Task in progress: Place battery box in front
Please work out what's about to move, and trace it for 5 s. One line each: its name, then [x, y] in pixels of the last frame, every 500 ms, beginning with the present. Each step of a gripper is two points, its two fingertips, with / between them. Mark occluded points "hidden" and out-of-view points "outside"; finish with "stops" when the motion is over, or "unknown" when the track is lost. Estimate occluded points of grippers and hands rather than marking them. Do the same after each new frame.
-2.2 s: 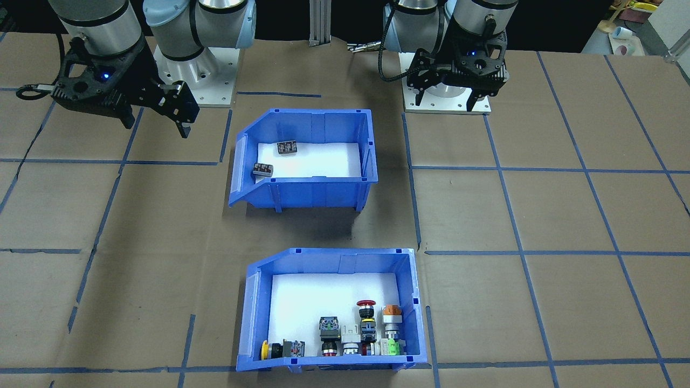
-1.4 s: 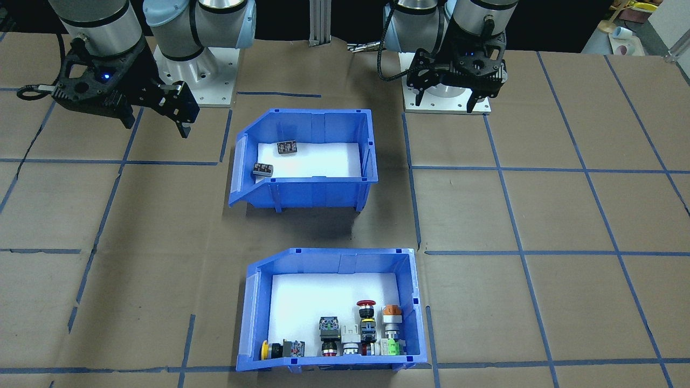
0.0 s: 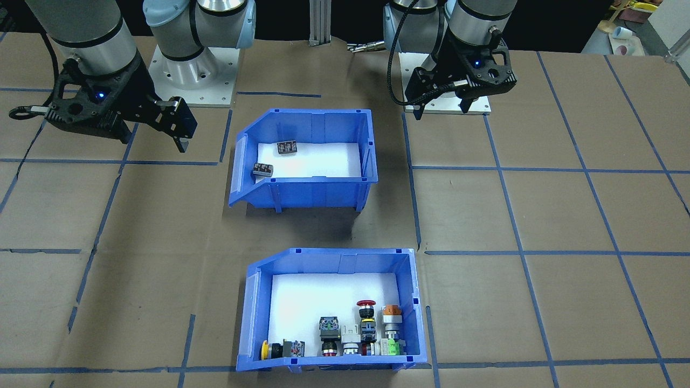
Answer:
robot's left gripper: [461, 111]/[418, 117] [459, 107]/[419, 119] [450, 96]/[418, 113] [439, 91]/[417, 114] [411, 82]/[397, 110] [378, 83]/[373, 112] [343, 93]/[341, 121] [328, 101]/[326, 128] [321, 104]/[320, 131] [321, 107]/[320, 133] [322, 112]/[322, 135]
robot's right gripper: [182, 149]/[129, 141] [181, 150]/[129, 142] [181, 150]/[129, 142] [182, 152]/[129, 143] [184, 176]/[127, 177] [217, 217]/[161, 240] [276, 214]/[243, 257] [320, 212]/[310, 258] [350, 215]/[350, 259] [353, 231]/[354, 265] [350, 250]/[350, 253]

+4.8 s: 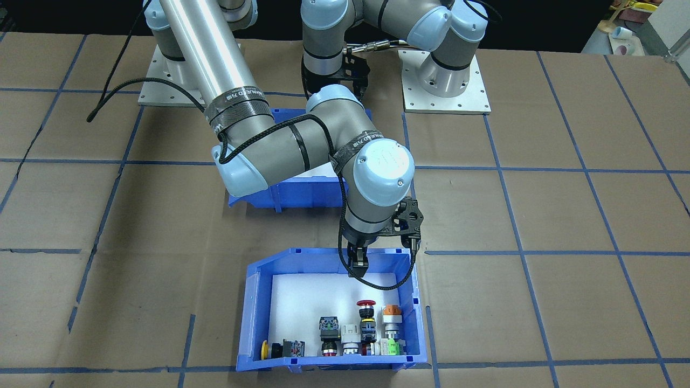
blue bin with dark batteries: [305, 161] [305, 159] [306, 155] [306, 150] [310, 148] [346, 175] [360, 211] [342, 259] [315, 292] [295, 314] [292, 315]
blue bin with colourful push buttons: [332, 310] [332, 309] [293, 308] [228, 309] [164, 307] [107, 285] [70, 270] [63, 265] [64, 249] [73, 228] [97, 197]
robot's left gripper: [321, 109]/[321, 134] [322, 115]/[322, 136] [322, 127]/[322, 130] [311, 120]/[311, 120] [325, 114]/[325, 114] [363, 135]/[363, 135] [376, 173]/[376, 173] [350, 218]/[350, 218] [319, 249]/[319, 250] [305, 247]/[306, 286] [303, 248]/[302, 290]
robot's right gripper: [351, 243]/[352, 257] [349, 252]/[349, 255] [328, 263]/[328, 265] [270, 267]/[270, 268] [175, 250]/[175, 250] [98, 223]/[98, 224] [64, 214]/[64, 215] [62, 210]/[62, 211] [69, 199]/[69, 200] [65, 180]/[65, 181] [97, 144]/[96, 144]

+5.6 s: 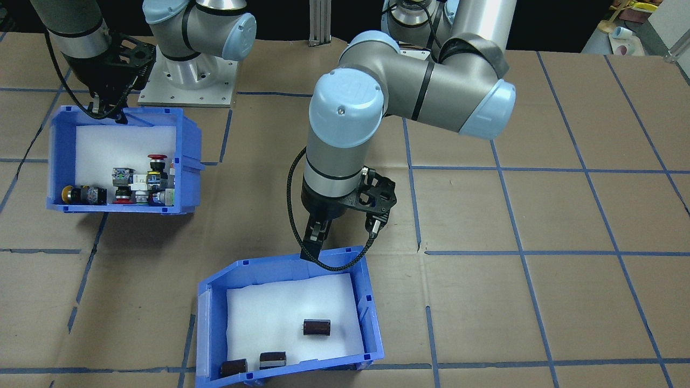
blue bin with colourful push buttons: [125, 161] [166, 160] [207, 159] [240, 160] [265, 163] [276, 166] [274, 171] stops
robot's left gripper: [325, 215]/[312, 256] [378, 171]/[343, 202] [420, 123]/[371, 136] [444, 105]/[394, 104] [454, 104]/[404, 98] [470, 96]/[421, 91] [483, 91]/[434, 91] stops
robot's right gripper: [127, 120]/[126, 121] [169, 119]/[168, 119] [217, 115]/[217, 116] [260, 119]/[259, 120] [282, 120]/[282, 121] [294, 129]/[294, 130] [292, 121]/[289, 138] [296, 113]/[290, 138] [293, 109]/[285, 134] [280, 115]/[259, 140] [248, 123]/[208, 146]

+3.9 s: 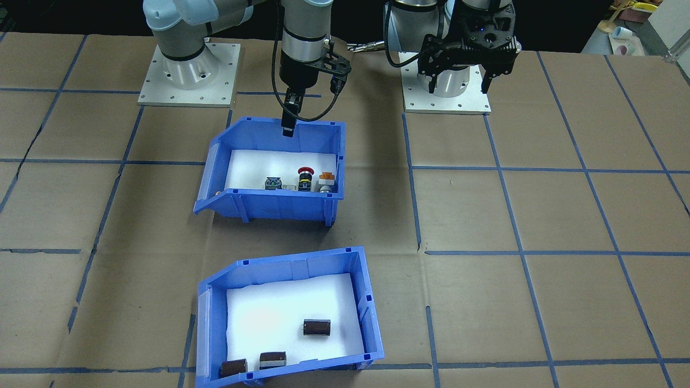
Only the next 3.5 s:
robot's right gripper: [295, 110]/[287, 135] [282, 113]/[264, 138] [255, 122]/[218, 146] [213, 123]/[161, 136] [177, 130]/[125, 125] [175, 150]/[124, 140] [179, 161]/[124, 152] [179, 162]/[124, 153]

